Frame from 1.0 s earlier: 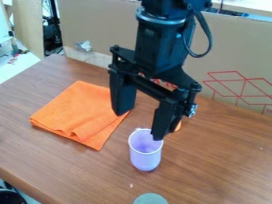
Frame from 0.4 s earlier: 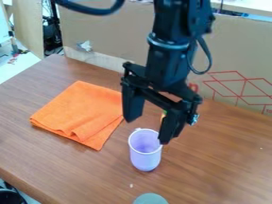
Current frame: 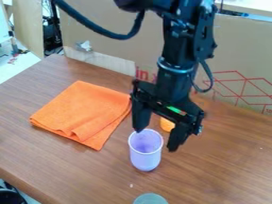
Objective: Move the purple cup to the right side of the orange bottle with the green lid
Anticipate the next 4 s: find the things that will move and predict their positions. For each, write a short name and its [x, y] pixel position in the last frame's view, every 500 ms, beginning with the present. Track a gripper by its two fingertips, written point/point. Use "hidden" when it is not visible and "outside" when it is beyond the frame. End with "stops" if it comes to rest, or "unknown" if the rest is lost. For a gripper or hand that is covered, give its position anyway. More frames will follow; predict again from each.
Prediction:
purple cup: [145, 149] [145, 149] [146, 151] [158, 146] [204, 111] [237, 115] [227, 137] [222, 145] [222, 144]
black robot gripper: [139, 130]/[171, 149] [142, 143]/[174, 161] [148, 153]/[171, 168] [165, 152]/[173, 158] [211, 117]/[218, 122] [244, 119]/[250, 124] [234, 143]/[241, 148] [221, 132]/[239, 141] [181, 114]/[214, 132]

